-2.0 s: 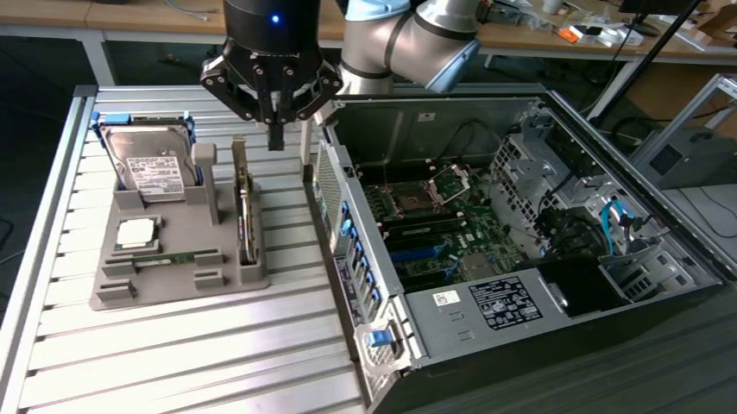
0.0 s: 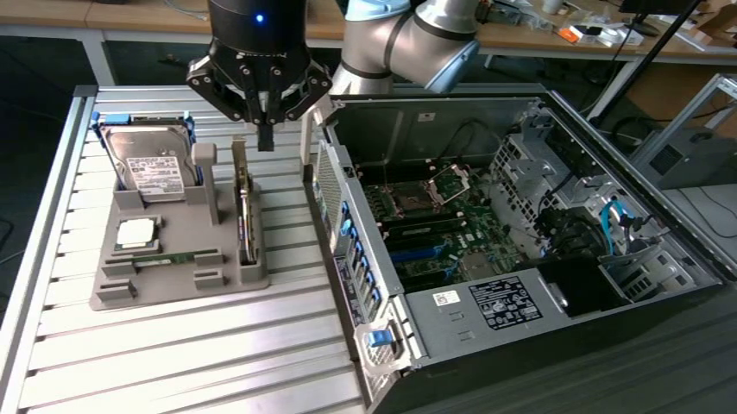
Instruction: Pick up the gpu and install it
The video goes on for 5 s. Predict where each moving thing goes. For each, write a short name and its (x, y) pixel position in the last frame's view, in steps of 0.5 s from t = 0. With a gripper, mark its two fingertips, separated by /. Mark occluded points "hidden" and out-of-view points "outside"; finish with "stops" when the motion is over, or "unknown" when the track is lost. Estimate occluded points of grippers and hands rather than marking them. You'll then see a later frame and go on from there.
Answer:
gripper: (266, 144)/(265, 144) (263, 144)/(262, 144) (260, 144)/(260, 144) (257, 144)/(256, 144) (255, 144)/(254, 144) (251, 145)/(250, 145) (247, 145)/(246, 145) stops

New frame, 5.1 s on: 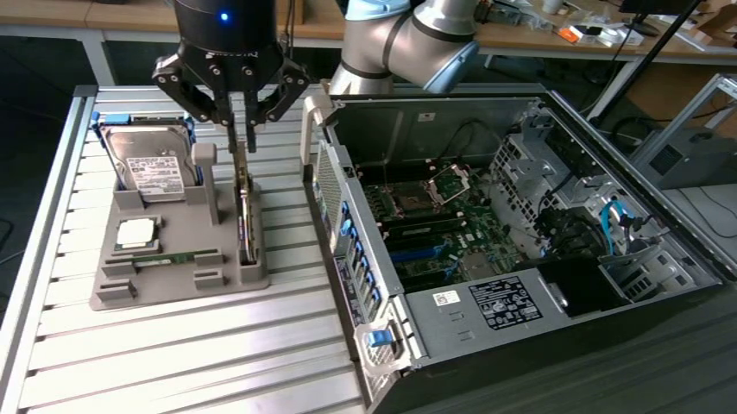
gripper: (245, 145)/(241, 145) (262, 144)/(223, 144) (262, 145)/(223, 145) (261, 146)/(223, 147) (261, 147)/(223, 148) stops

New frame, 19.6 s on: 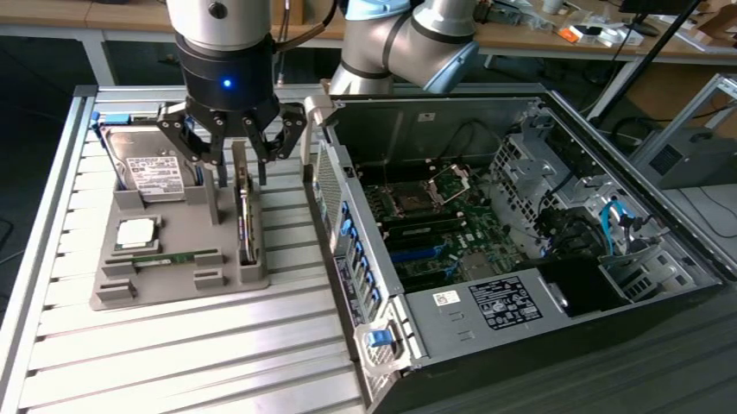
gripper: (260, 178)/(225, 180) (260, 180)/(225, 181) (260, 181)/(225, 182) (260, 182)/(226, 184) (260, 183)/(226, 185) (260, 185)/(226, 186) (261, 186)/(227, 187) (262, 187)/(228, 189) (262, 189)/(228, 191) stops

